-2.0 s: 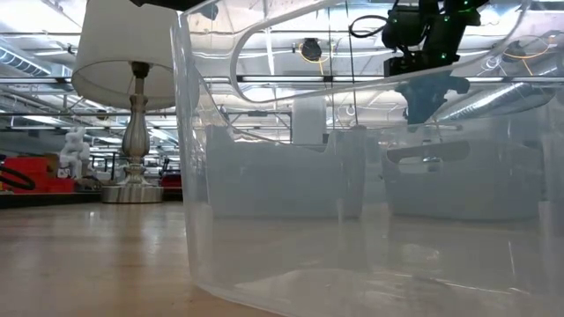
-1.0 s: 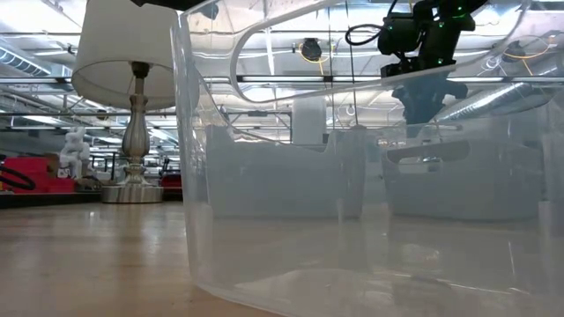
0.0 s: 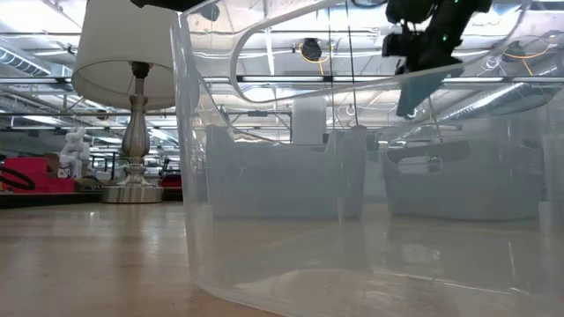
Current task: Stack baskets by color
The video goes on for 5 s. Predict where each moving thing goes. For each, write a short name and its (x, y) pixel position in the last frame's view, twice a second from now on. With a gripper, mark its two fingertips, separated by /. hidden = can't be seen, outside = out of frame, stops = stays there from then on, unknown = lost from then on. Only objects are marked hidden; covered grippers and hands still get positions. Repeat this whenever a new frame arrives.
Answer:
white plastic basket: hidden hidden hidden hidden hidden hidden hidden (289, 22) (308, 35) (316, 25) (317, 18)
robot's left gripper: (221, 15)/(224, 2) (224, 59)/(222, 63) (210, 107)/(207, 111) (211, 139)/(205, 146) (209, 158)/(203, 166) (206, 163)/(205, 163) (231, 120)/(231, 121) (277, 37)/(277, 38) (298, 51)/(298, 53) (305, 41)/(305, 42) (311, 23)/(310, 25)
robot's right gripper: (405, 112)/(402, 113) (417, 56)/(413, 61) (439, 44)/(432, 50) (437, 40)/(430, 46) (434, 37)/(427, 43) (429, 32)/(422, 38) (408, 29)/(403, 35) outside outside outside outside

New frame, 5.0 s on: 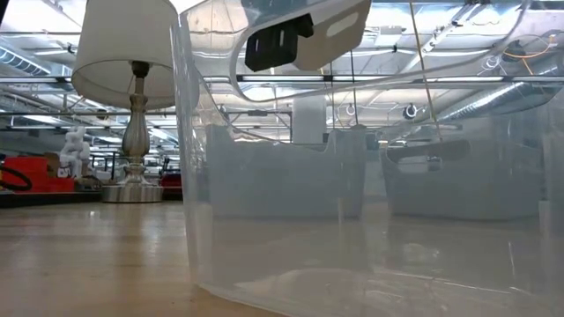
white plastic basket: (317, 18) (317, 15) (317, 12) (315, 12) (312, 12) (321, 4) (324, 3) (325, 4) (326, 5) (324, 8) (322, 8)
robot's left gripper: (311, 23)/(310, 25) (311, 22)/(311, 23) (312, 21)/(312, 23) (321, 9)/(321, 13) outside outside outside outside outside outside outside

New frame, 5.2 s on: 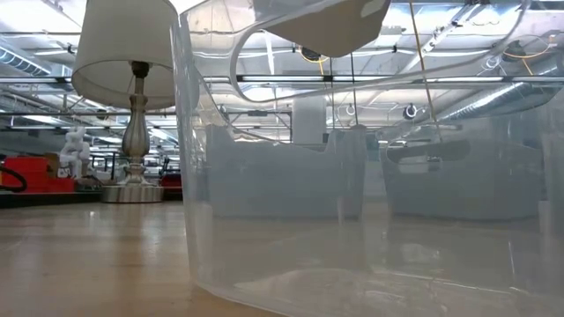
white plastic basket: (322, 9) (310, 5) (210, 4) (210, 2) (210, 0) (226, 1) (242, 6) (257, 5) (267, 8) stops

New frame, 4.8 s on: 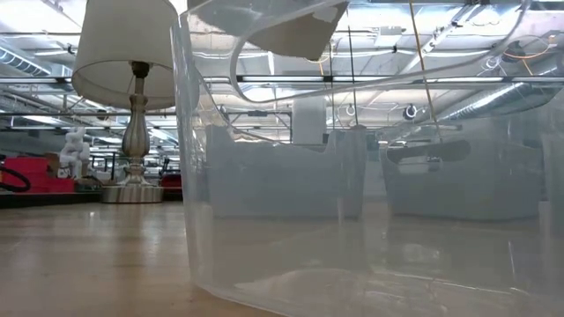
white plastic basket: (269, 11) (261, 15) (253, 19) (262, 20) (268, 22) (255, 21) (250, 22) (249, 22) (247, 23) (236, 19) (237, 11)
robot's left gripper: outside outside outside outside outside outside (276, 20)/outside (286, 1)/outside (271, 41)/(274, 31) (245, 35)/(245, 34) outside

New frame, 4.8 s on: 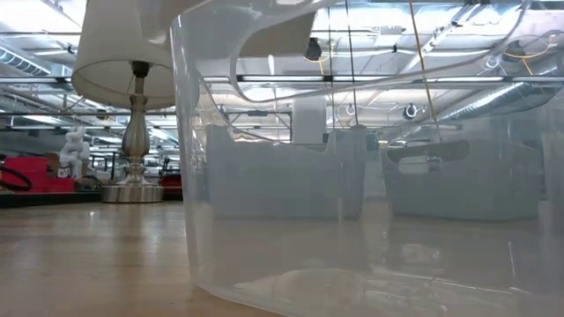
white plastic basket: (227, 11) (252, 11) (260, 27) (264, 37) (264, 37) (261, 37) (258, 39) (257, 41) (256, 41) (220, 33) hidden

